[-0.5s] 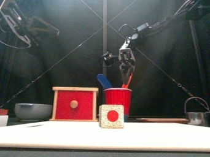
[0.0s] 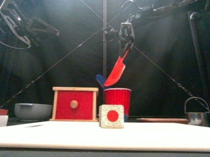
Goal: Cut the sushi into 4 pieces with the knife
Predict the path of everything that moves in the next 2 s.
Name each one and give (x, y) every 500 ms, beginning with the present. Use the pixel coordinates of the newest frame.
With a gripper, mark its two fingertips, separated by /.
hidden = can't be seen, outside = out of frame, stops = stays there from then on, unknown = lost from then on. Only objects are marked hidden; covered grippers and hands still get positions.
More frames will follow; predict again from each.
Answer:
red plastic knife: (118, 68) (115, 46) (114, 52) (110, 59) (108, 60)
robot's left gripper: (52, 33)/(51, 31) (53, 30)/(52, 28) (55, 38)/(50, 29) (66, 51)/(62, 41) (76, 60)/(74, 52)
robot's right gripper: (122, 47)/(122, 48) (127, 37)/(127, 37) (134, 41)/(134, 42) (131, 47)/(131, 48) (128, 47)/(128, 48)

